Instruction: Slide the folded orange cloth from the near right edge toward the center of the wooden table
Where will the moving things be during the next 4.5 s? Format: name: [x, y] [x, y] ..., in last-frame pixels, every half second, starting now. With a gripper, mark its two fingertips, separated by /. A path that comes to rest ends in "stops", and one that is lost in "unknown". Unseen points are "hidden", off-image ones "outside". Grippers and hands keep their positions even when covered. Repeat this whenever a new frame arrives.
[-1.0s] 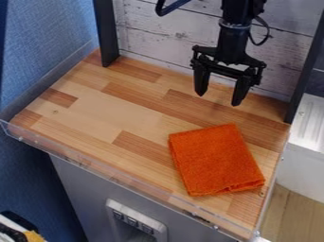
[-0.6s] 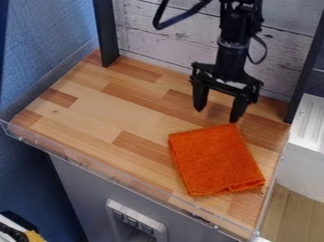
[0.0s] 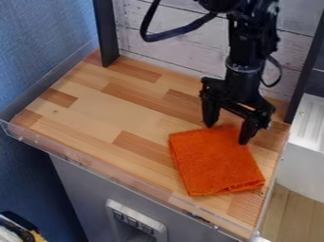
folded orange cloth: [215, 160] [215, 160] [215, 160] [215, 160] [215, 160] [216, 160] [211, 156] [201, 148] [186, 143] [186, 143]
black robot gripper: [209, 127]/[242, 144] [211, 140]/[242, 158] [215, 154]/[230, 164] [219, 167]/[226, 171] [220, 173]/[226, 176] [222, 177]/[227, 179] [218, 173]/[225, 175] [205, 160]/[215, 163] [177, 137]/[201, 146] [162, 113]/[198, 124]

